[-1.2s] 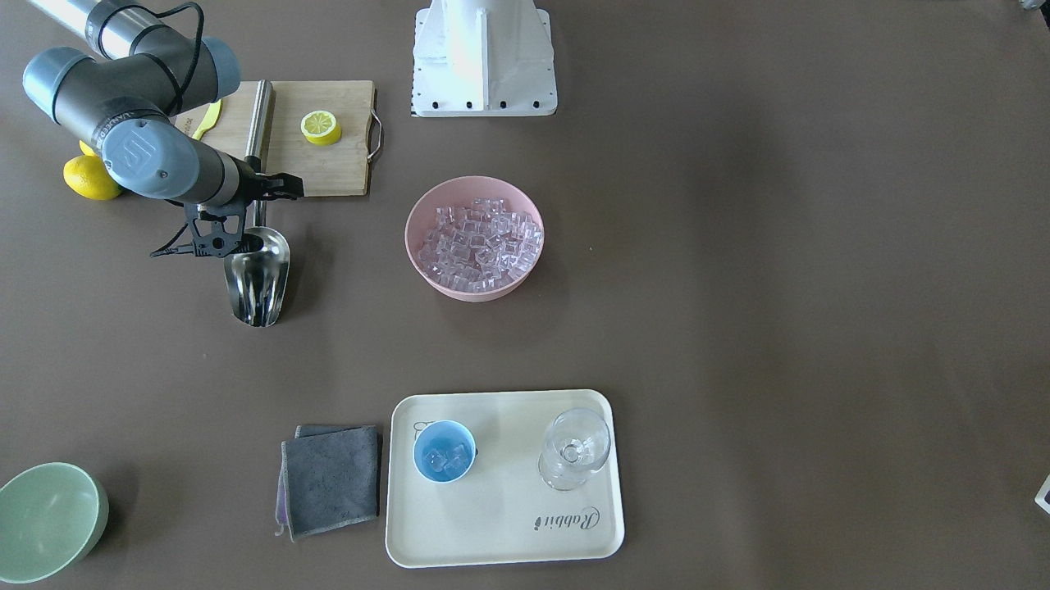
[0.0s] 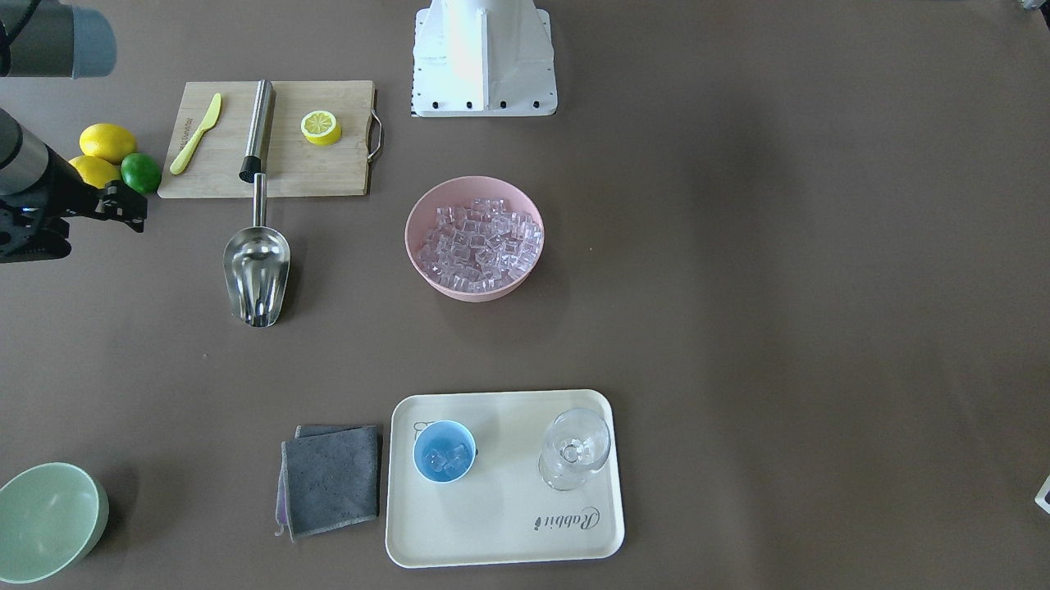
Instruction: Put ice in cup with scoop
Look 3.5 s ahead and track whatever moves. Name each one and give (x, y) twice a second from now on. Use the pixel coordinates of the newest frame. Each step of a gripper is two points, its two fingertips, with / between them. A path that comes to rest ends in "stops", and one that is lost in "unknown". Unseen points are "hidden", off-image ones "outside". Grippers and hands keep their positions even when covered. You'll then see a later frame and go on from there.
robot's right gripper: (192, 220)/(126, 227) (22, 231)/outside outside outside outside stops

